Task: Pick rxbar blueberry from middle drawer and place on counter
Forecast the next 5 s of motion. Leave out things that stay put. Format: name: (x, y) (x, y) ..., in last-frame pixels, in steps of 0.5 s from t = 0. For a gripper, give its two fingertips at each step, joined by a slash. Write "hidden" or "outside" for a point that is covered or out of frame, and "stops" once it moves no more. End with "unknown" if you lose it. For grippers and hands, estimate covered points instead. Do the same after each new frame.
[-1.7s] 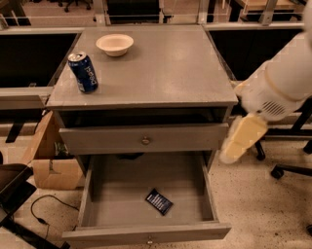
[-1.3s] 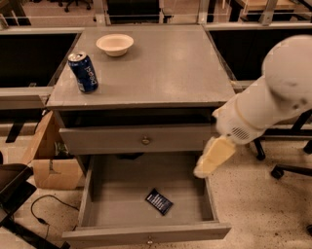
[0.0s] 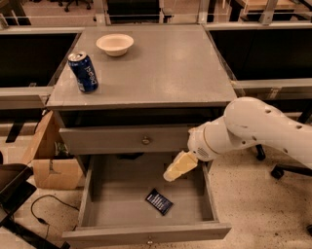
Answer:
robot gripper with yellow fingers: (168, 178)/(190, 131) (165, 191)/(186, 148) (167, 199)/(188, 160) (166, 201)/(186, 164) (164, 203)/(183, 167) (158, 208)/(174, 176) (151, 213)/(168, 181) (148, 215)/(164, 186) (153, 211)/(163, 192) (155, 208)/(162, 196) (156, 206)/(161, 197)

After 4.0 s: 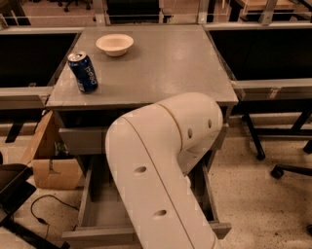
blue rxbar blueberry bar: hidden hidden hidden hidden hidden (177, 178) (181, 170) (188, 157) (200, 145) (203, 137) (207, 99)
robot gripper with yellow fingers: (153, 211)/(163, 192) (155, 208)/(162, 196) (156, 206)/(161, 197) (156, 203)/(161, 195) (157, 195)/(163, 187) (163, 186)/(169, 175) (167, 175)/(174, 162) (173, 162)/(181, 148) (186, 148)/(194, 134) (188, 140)/(195, 125) (192, 104)/(199, 88)

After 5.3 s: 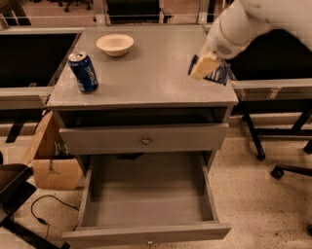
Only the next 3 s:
blue rxbar blueberry bar: (209, 70) (193, 58) (188, 55) (188, 52) (186, 54) (180, 73) (180, 73)
robot gripper with yellow fingers: (194, 76)/(200, 58) (180, 63)/(186, 46) (175, 59)/(181, 43) (176, 56)/(182, 39) (175, 55)/(183, 36) (178, 64)/(193, 19) (185, 60)/(203, 9)

